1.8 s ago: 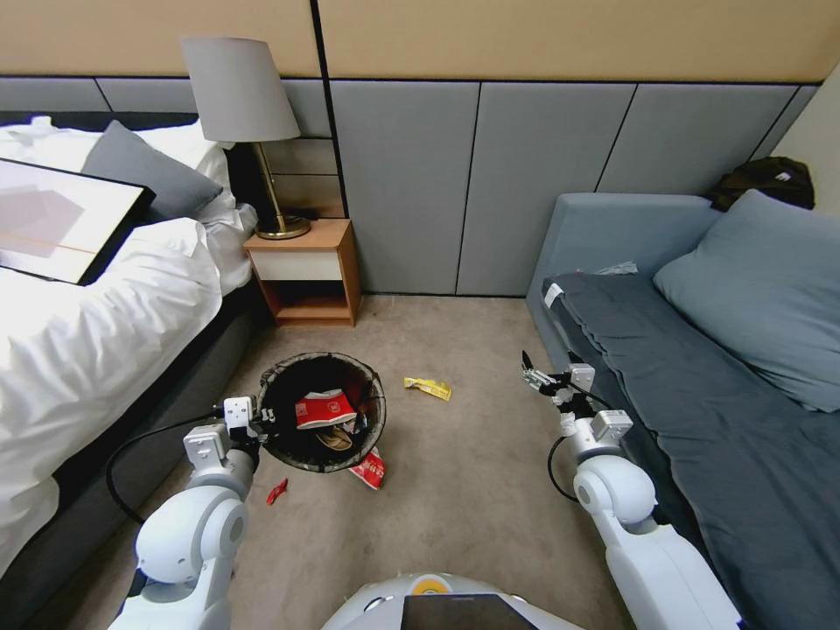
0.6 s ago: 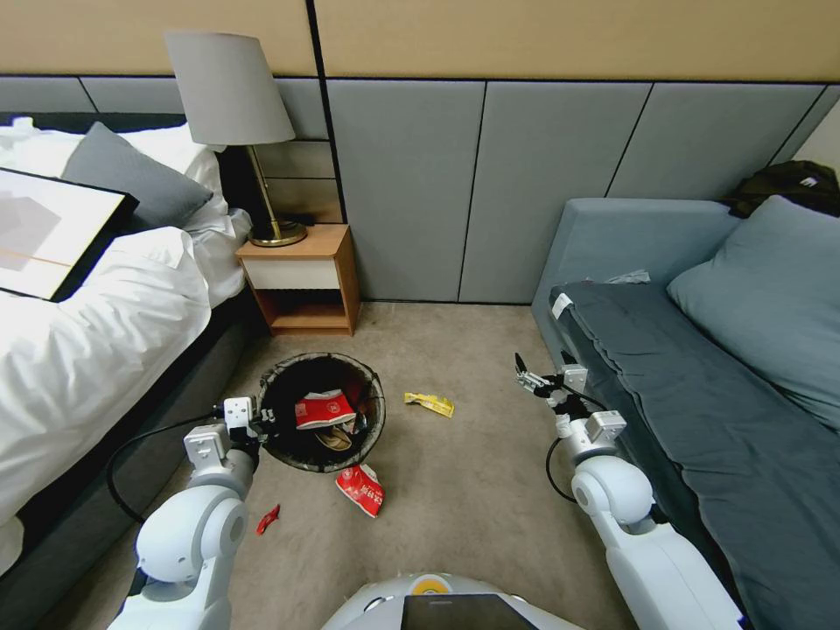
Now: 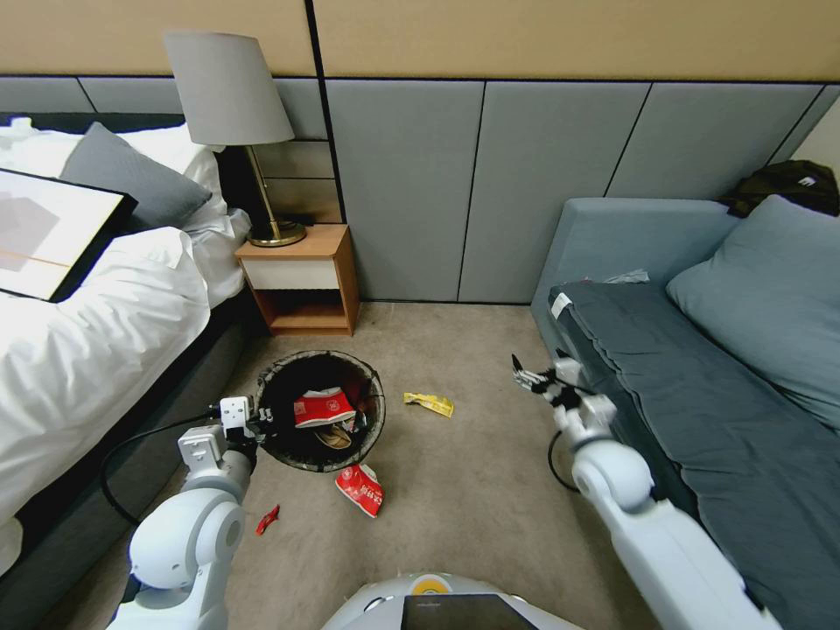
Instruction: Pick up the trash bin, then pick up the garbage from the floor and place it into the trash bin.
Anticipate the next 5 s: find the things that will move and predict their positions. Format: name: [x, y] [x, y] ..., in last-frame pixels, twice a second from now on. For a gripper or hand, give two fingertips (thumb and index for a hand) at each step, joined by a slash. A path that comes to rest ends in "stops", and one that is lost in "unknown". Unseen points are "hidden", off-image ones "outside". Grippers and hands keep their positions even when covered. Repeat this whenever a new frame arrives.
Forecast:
robot's right gripper: [552, 343]/[510, 351] [502, 326]/[467, 340] [487, 342]/[457, 357] [462, 361]/[434, 377] [448, 373]/[421, 390] [440, 384]/[415, 400] [444, 392]/[421, 408] [450, 389]/[428, 404] [445, 381]/[424, 397] [438, 386]/[418, 403] [441, 396]/[421, 413]

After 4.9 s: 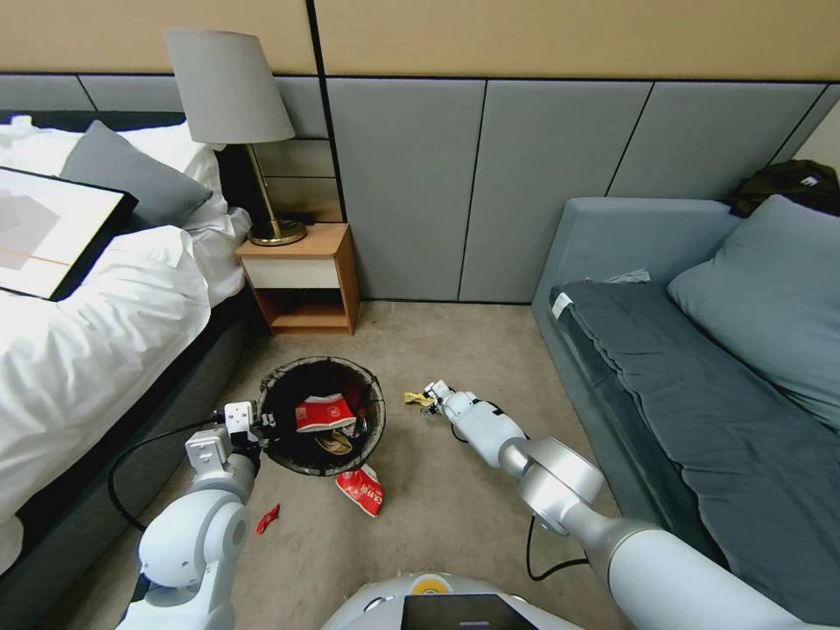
robot's right gripper: [441, 394]/[421, 411] [442, 398]/[423, 414] [438, 402]/[432, 407] [436, 406]/[436, 406] [437, 408]/[437, 408] [440, 396]/[431, 403] [444, 390]/[423, 405] [444, 385]/[424, 401] [435, 378]/[415, 395] [437, 384]/[417, 401] [450, 366]/[425, 376]

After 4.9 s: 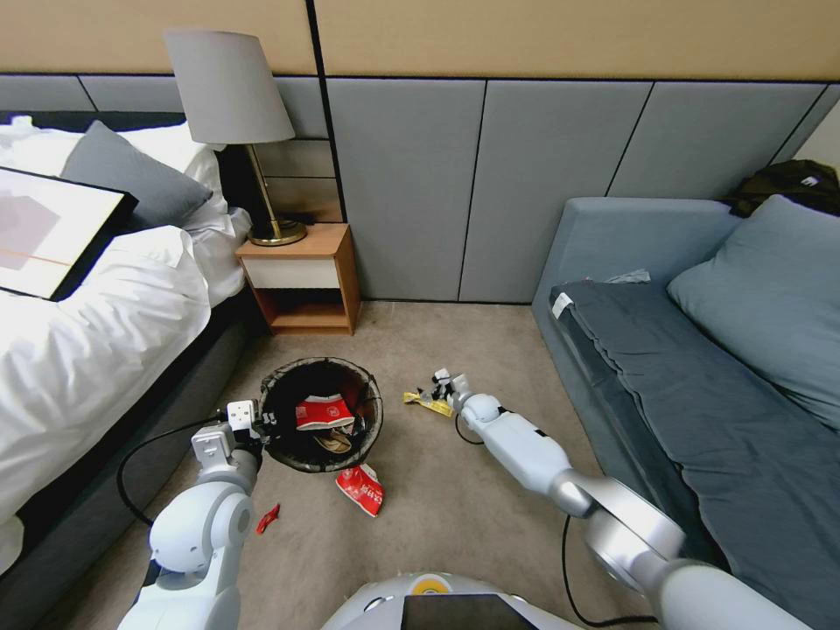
yellow snack wrapper: [429, 404] [429, 404] [429, 404] [429, 404] [429, 405] [429, 408] [430, 419] [430, 428] stops
crushed red paper cup: [361, 490] [361, 490] [361, 490] [361, 490] [361, 492] [361, 497] [358, 513] [356, 530] stops
robot's right gripper: [443, 373]/[418, 385] [504, 341]/[473, 348] [540, 351]/[503, 353] [537, 363]/[501, 364] [535, 370]/[500, 370] [534, 372]/[499, 373] [532, 375]/[497, 376] [527, 373]/[492, 377] [492, 365]/[464, 379] [445, 385]/[422, 401] [439, 397]/[417, 415]

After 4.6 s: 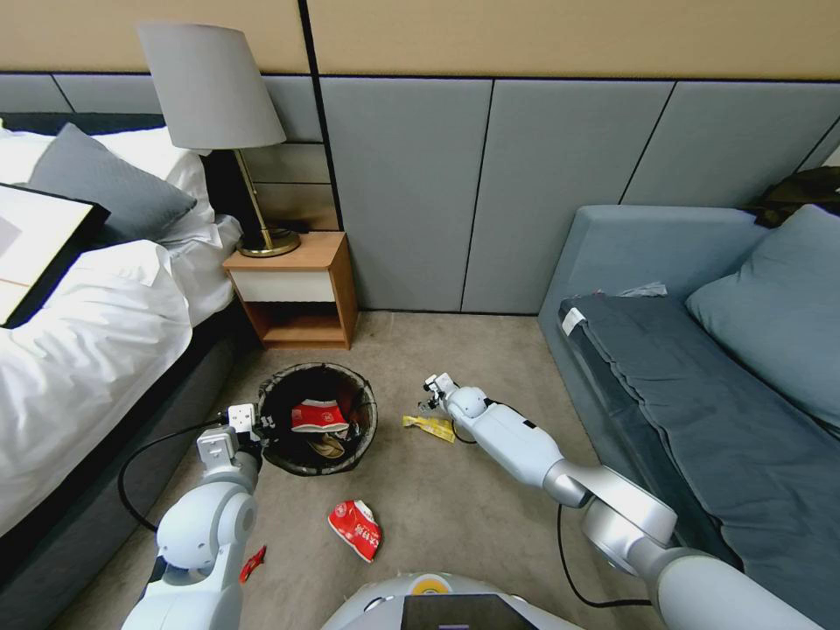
yellow snack wrapper: [430, 428] [430, 428] [430, 428] [430, 428] [430, 428] [428, 428] [425, 424] [431, 396] [443, 347] [405, 325] [328, 339]
robot's right gripper: [441, 387]/[419, 404] [439, 401]/[417, 420] [447, 417]/[427, 436] [452, 420]/[433, 438] [451, 421]/[433, 439] [445, 423]/[433, 436] [436, 424]/[434, 426] [431, 407]/[431, 407] [452, 352]/[452, 352] [412, 321]/[411, 321] [341, 360]/[341, 360]

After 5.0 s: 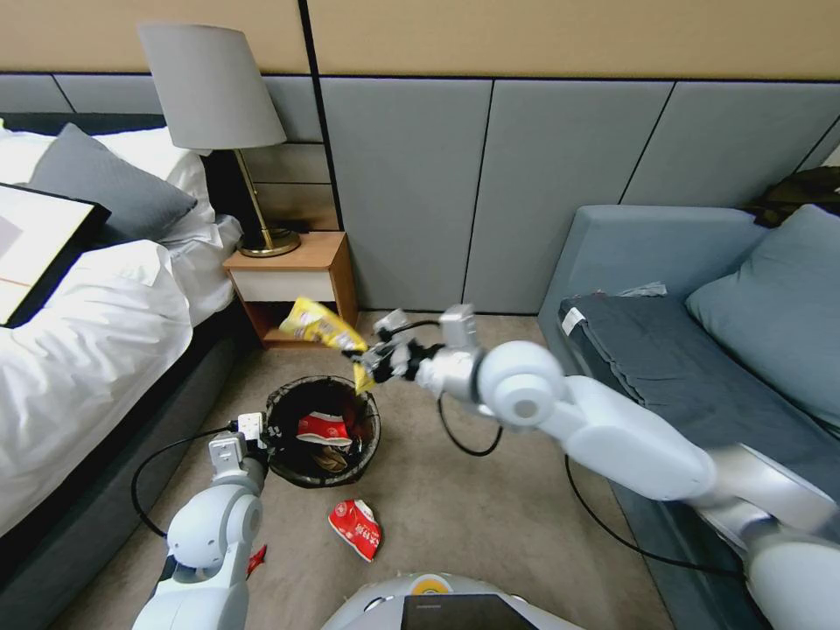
yellow snack wrapper: [329, 337] [313, 361] [296, 385] [280, 408] [328, 434] [328, 434] [333, 427] stops
crushed red paper cup: [356, 530] [356, 530] [356, 530] [356, 530] [356, 530] [356, 530] [356, 530] [356, 530] [358, 529] [367, 525] [396, 516]
robot's right gripper: [342, 358]/[342, 358] [332, 404]/[332, 404] [318, 417]/[317, 417] [305, 411]/[286, 424] [335, 398]/[297, 422] [351, 387]/[313, 408] [472, 269]/[430, 278] [615, 305]/[562, 306] [609, 350]/[558, 346] [592, 355]/[544, 352] [591, 357]/[543, 354]

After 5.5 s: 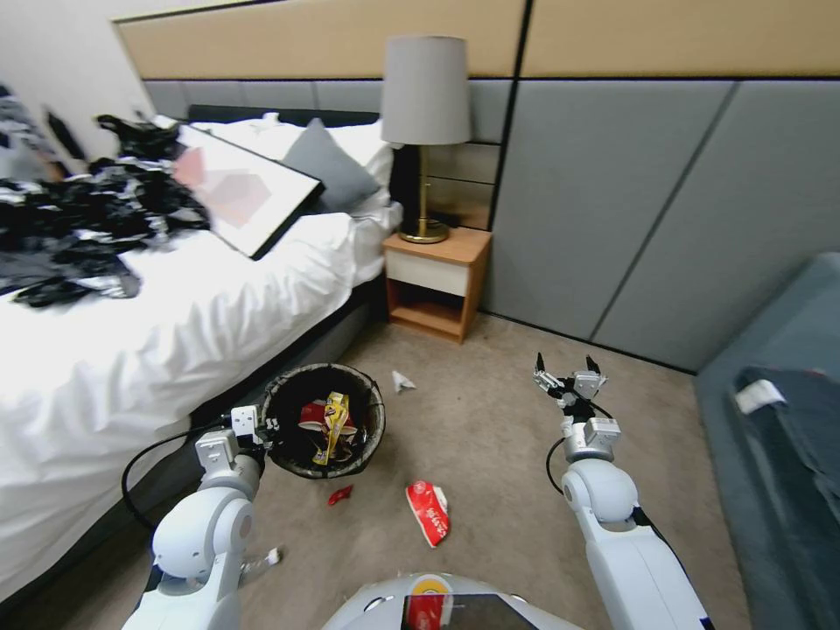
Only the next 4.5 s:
crushed red paper cup: [428, 512] [457, 516] stops
human hand on the left: outside outside outside outside outside [24, 2]/[28, 7] [110, 62]/[111, 69] [202, 104]/[202, 111] [230, 106]/[229, 113] [235, 106]/[234, 114]
human hand on the right: outside outside outside [132, 108]/[138, 113] [163, 108]/[169, 113] [171, 93]/[177, 98] [166, 34]/[173, 34] [171, 5]/[177, 0] stops
robot's right gripper: [586, 357]/[539, 355] [584, 360]/[538, 358] [568, 369]/[525, 370] [526, 353]/[489, 360] [486, 365]/[455, 370] [468, 407]/[437, 411] [476, 443]/[446, 448] [495, 453]/[464, 459] [484, 467]/[453, 474] [486, 481]/[455, 487]

